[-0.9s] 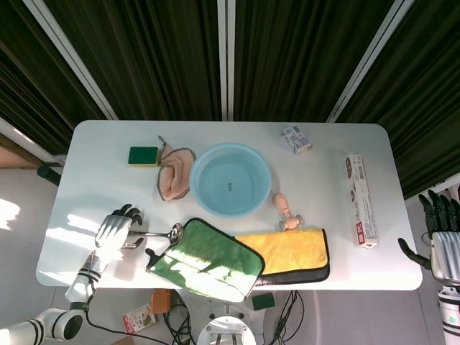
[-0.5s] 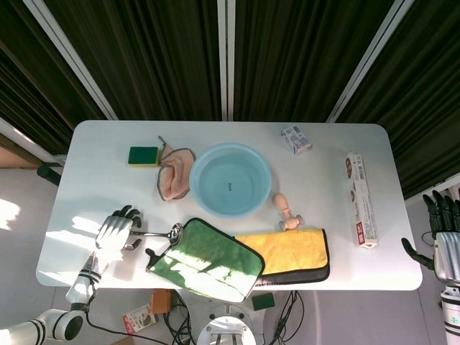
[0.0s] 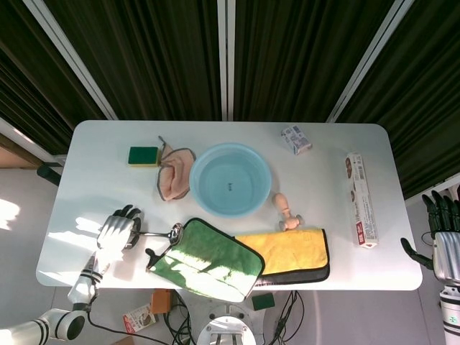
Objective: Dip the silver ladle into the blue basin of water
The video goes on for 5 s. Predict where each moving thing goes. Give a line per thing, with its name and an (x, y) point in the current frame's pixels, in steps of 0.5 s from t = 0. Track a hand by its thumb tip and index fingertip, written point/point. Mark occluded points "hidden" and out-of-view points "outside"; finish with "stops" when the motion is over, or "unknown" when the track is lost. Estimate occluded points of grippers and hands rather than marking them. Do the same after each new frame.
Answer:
silver ladle: (151, 234) (152, 233) (152, 228) (151, 217) (153, 194) (176, 174) (193, 170) (197, 170) (200, 172) (206, 176) (210, 178)
left robot hand: (137, 234)/(139, 229) (138, 232)/(139, 228) (136, 227)/(137, 222) (134, 216)/(134, 211) (134, 194)/(134, 188) (156, 172)/(156, 165) (175, 165)/(176, 159) (184, 165)/(186, 158) (189, 168)/(193, 160) (192, 170)/(195, 163) (194, 172)/(196, 165)
right robot hand: (402, 239)/(423, 196) (403, 239)/(425, 196) (403, 238)/(425, 195) (404, 237)/(427, 195) (409, 236)/(434, 193) (415, 235)/(443, 192) (419, 234)/(449, 191) (418, 232)/(448, 190) stops

